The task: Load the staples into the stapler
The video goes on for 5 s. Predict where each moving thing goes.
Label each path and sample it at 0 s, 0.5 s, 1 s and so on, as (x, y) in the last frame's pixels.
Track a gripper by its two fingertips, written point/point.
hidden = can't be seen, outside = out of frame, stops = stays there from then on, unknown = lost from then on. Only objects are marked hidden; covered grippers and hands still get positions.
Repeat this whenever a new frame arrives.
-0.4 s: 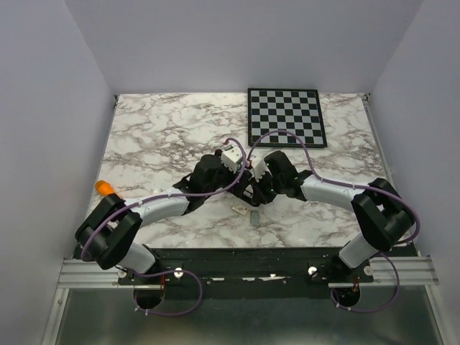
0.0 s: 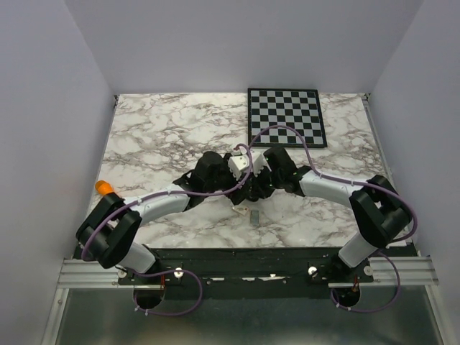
black stapler: (242, 191) (240, 190) (238, 188) (236, 187) (236, 187) (236, 188) (248, 182) (263, 176) (269, 173) stops
robot's left gripper: (240, 175)/(252, 194) (215, 158)/(234, 173) (163, 150)/(191, 157) (152, 158)/(180, 162) (148, 159)/(177, 161) (149, 159)/(177, 161) (150, 159)/(178, 161) (146, 160)/(175, 160) (125, 160)/(155, 154) (88, 162)/(121, 151) (81, 161)/(113, 147)
robot's right gripper: (251, 194)/(252, 192) (249, 197)/(253, 192) (249, 195)/(258, 185) (245, 188)/(252, 179) (250, 191)/(253, 187) (251, 194)/(254, 190) (251, 195)/(255, 191) (273, 186)/(278, 184) (281, 171)/(301, 169) (344, 145)/(368, 157) (355, 156)/(380, 168)

